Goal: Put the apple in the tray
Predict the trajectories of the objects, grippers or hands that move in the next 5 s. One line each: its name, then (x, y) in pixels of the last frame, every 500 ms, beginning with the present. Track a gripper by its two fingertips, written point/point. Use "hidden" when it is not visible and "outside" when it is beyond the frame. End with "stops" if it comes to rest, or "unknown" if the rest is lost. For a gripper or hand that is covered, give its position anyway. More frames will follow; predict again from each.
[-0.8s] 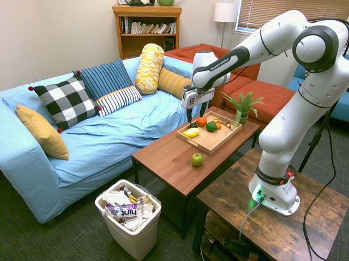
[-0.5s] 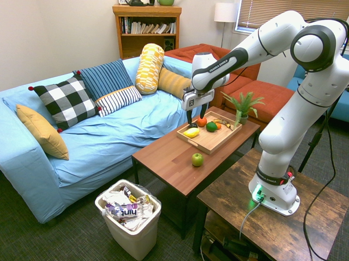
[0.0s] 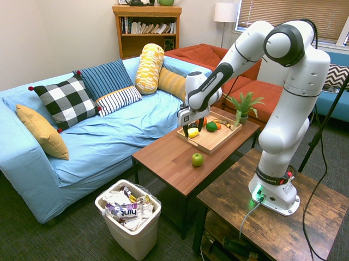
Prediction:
green apple: (197, 160) (197, 160) (197, 160) (197, 160) (198, 160) (198, 159) (195, 150) (205, 139) (214, 129) (215, 132) (212, 135)
robot gripper: (187, 138)/(199, 132) (191, 149)/(203, 142) (194, 155)/(207, 148) (194, 159)/(207, 153) (194, 163)/(207, 157) (193, 164)/(205, 158) (190, 154)/(201, 150) (200, 143)/(211, 140) (209, 132)/(220, 130) (210, 135)/(221, 133) (208, 138)/(218, 136)

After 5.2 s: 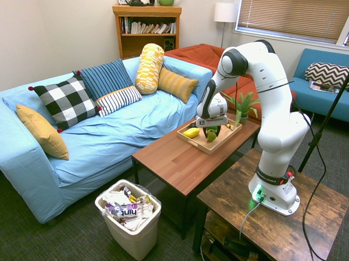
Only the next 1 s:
robot gripper: (207, 138)/(217, 136) (206, 134)/(217, 132) (205, 130)/(217, 128)

